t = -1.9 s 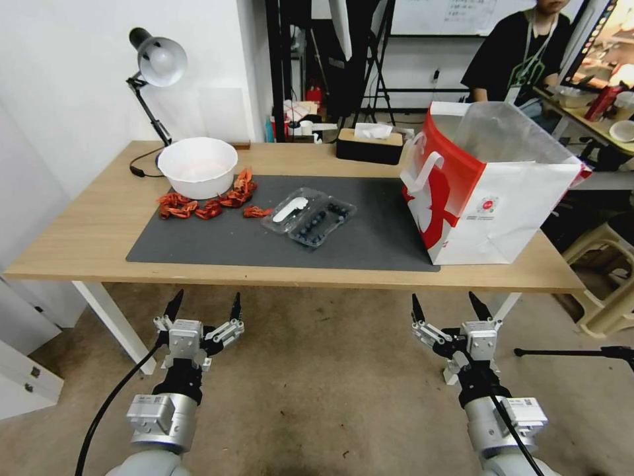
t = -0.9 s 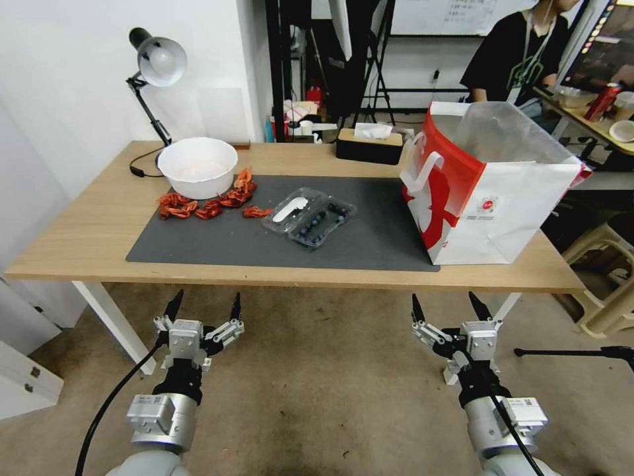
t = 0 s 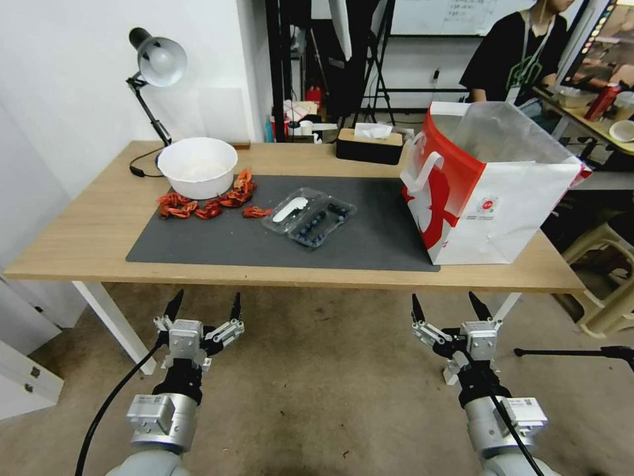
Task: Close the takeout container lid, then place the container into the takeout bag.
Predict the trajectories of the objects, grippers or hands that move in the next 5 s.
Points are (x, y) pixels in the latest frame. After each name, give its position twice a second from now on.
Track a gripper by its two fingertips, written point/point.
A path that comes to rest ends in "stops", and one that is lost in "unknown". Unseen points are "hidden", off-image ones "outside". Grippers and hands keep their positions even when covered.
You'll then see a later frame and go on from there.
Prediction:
robot's left gripper: (185, 292)/(239, 295) (185, 292)/(239, 295) (185, 292)/(239, 295) (188, 279)/(239, 274) (192, 270)/(241, 262) (191, 270)/(240, 261) (184, 272)/(233, 263) (180, 273)/(228, 263) stops
robot's right gripper: (469, 293)/(414, 296) (469, 293)/(414, 296) (469, 293)/(414, 296) (476, 282)/(421, 282) (481, 251)/(429, 245) (443, 244)/(397, 239) (380, 228)/(339, 223) (359, 229)/(319, 226) (355, 236)/(316, 234) (359, 240)/(319, 238) (370, 241)/(331, 239)

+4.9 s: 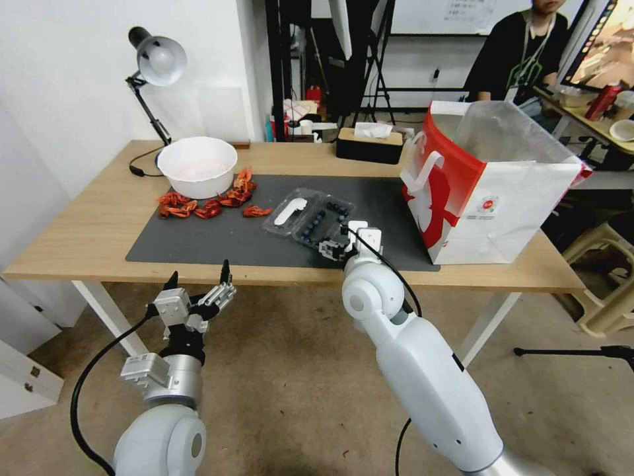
robot's left gripper: (179, 273)/(227, 262) (181, 272)/(229, 261) (182, 273)/(230, 261) (181, 272)/(229, 261) (181, 273)/(228, 262) (184, 272)/(232, 264) (244, 259)/(279, 248) (307, 257)/(325, 227) (320, 254)/(336, 222) (302, 248)/(319, 218) (293, 237)/(315, 213)
robot's right gripper: (368, 241)/(328, 239) (385, 239)/(345, 235) (393, 234)/(353, 229) (395, 205)/(350, 205) (439, 257)/(381, 262) (434, 285)/(378, 288) (432, 287)/(378, 289) (438, 291)/(384, 291) stops

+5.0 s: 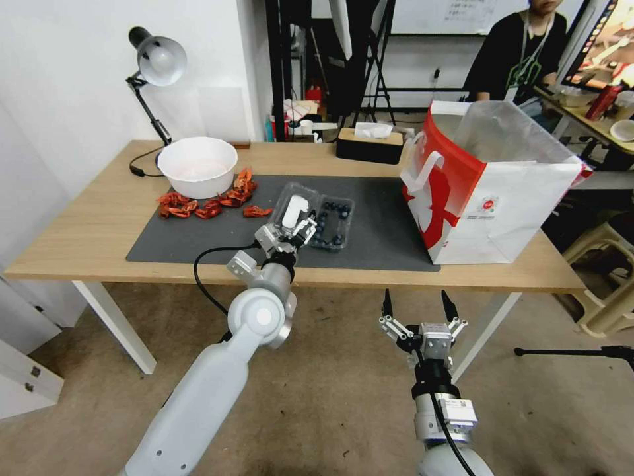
clear plastic clamshell container: (313, 218) (319, 213) (330, 215) (331, 217) stops
robot's left gripper: (293, 237)/(315, 213) (294, 219)/(324, 204) (309, 210)/(335, 191) (325, 219)/(344, 191) (333, 228)/(346, 207) (337, 227)/(340, 223) (339, 228)/(339, 228) stops
robot's right gripper: (442, 292)/(387, 290) (440, 293)/(386, 292) (441, 294)/(387, 293) (442, 294)/(388, 292) (443, 291)/(389, 289) (443, 277)/(391, 273) (430, 266)/(385, 259) (395, 236)/(362, 221) (376, 224)/(346, 207) (359, 225)/(332, 209) (349, 225)/(337, 218)

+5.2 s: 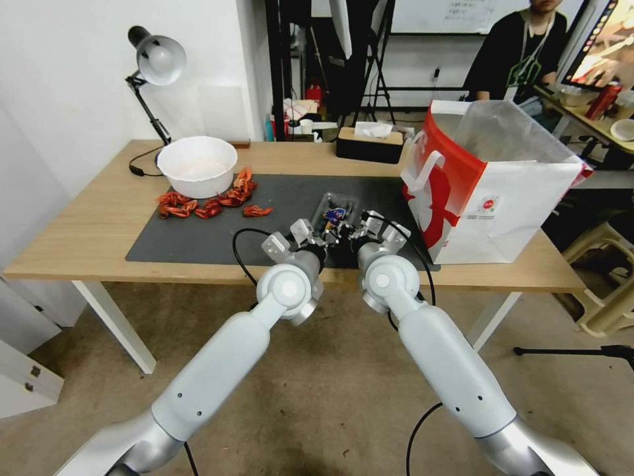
clear plastic clamshell container: (332, 221) (332, 221) (332, 221) (332, 221) (333, 221) (333, 219) (364, 160) (428, 109) (476, 126) hidden hidden
robot's left gripper: (337, 230)/(337, 230) (328, 222)/(329, 221) (277, 211)/(300, 209) (226, 219)/(268, 222) (198, 248)/(242, 248) (187, 271)/(232, 270) (181, 269)/(226, 268) stops
robot's right gripper: (345, 224)/(339, 221) (342, 222)/(342, 222) (341, 222)/(341, 222) (342, 220)/(342, 220) (343, 219)/(343, 219) (343, 217)/(343, 217) (359, 162)/(358, 161) (496, 69)/(496, 69) (521, 110)/(516, 106) (535, 98)/(513, 76) (463, 124)/(419, 123)

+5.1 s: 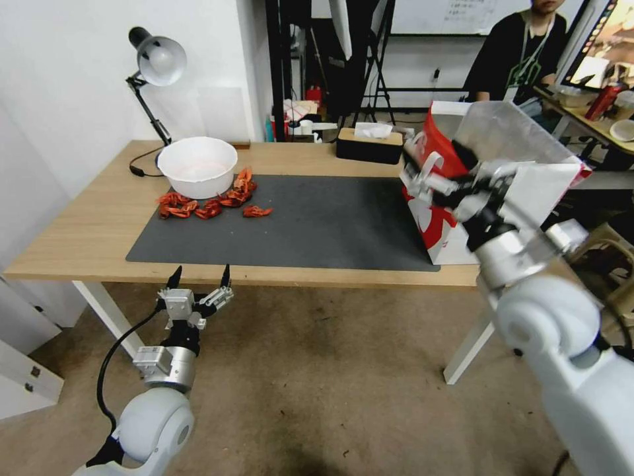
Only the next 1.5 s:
robot's right gripper: (453, 143)/(404, 152) (466, 235)/(410, 243) (457, 273)/(405, 275) (455, 276)/(404, 277)

